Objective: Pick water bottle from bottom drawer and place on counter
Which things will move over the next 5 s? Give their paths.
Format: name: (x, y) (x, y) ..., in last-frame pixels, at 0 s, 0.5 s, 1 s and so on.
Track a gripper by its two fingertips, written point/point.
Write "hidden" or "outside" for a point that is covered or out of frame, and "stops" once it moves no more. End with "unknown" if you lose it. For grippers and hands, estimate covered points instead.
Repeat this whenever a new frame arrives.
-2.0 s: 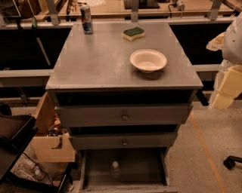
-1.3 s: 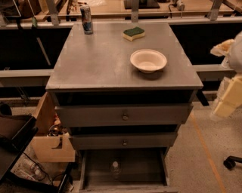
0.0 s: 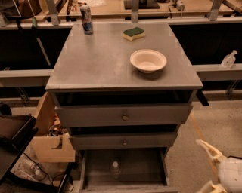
robot gripper: (197, 141)/(193, 191) (199, 142)/(193, 191) (192, 141)/(183, 191) (181, 143)/(171, 190) (174, 152)/(169, 191) (169, 155)/(168, 191) (158, 155)/(158, 191) (145, 153)/(145, 191) (132, 152)/(133, 188) (124, 152)/(125, 187) (118, 152)/(121, 186)

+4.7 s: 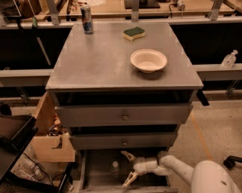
clear plastic water bottle: (116, 169) (116, 169) (115, 169) (115, 170) (114, 170) (114, 170) (113, 171) (118, 172) (128, 174) (140, 169) (152, 163)
robot gripper: (121, 152)/(123, 186) (117, 152)/(119, 186) (114, 155)/(116, 183) (111, 160)/(113, 179) (109, 164)/(110, 175) (108, 164)/(109, 174) (107, 164)/(108, 175) (114, 163)/(113, 175) (124, 163)/(123, 176) (137, 155)/(134, 169) (149, 147)/(144, 162)

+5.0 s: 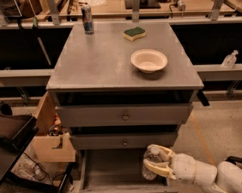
clear plastic water bottle: (152, 163) (150, 162) (153, 152) (155, 134) (156, 108) (143, 77) (129, 46) (117, 33) (108, 30) (97, 32) (90, 34)
robot gripper: (149, 147)/(144, 162) (147, 146)/(144, 160) (151, 135)/(146, 149) (155, 116)/(149, 129) (156, 90)/(149, 102) (141, 58)/(133, 70) (126, 26)/(118, 38) (112, 14)/(105, 23) (104, 11)/(97, 18) (92, 14)/(85, 21) (84, 17)/(78, 23)

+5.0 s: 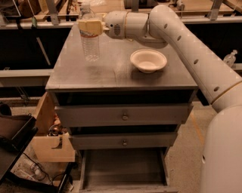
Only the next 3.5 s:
clear plastic water bottle: (90, 34) (87, 37) (85, 38) (83, 39) (81, 41) (80, 41) stops
robot gripper: (84, 17)/(78, 23) (81, 21)/(75, 28) (78, 22)/(72, 30) (76, 23)/(70, 31) (74, 26)/(68, 33) (74, 27)/(67, 34) (73, 27)/(67, 35) (73, 27)/(65, 38)

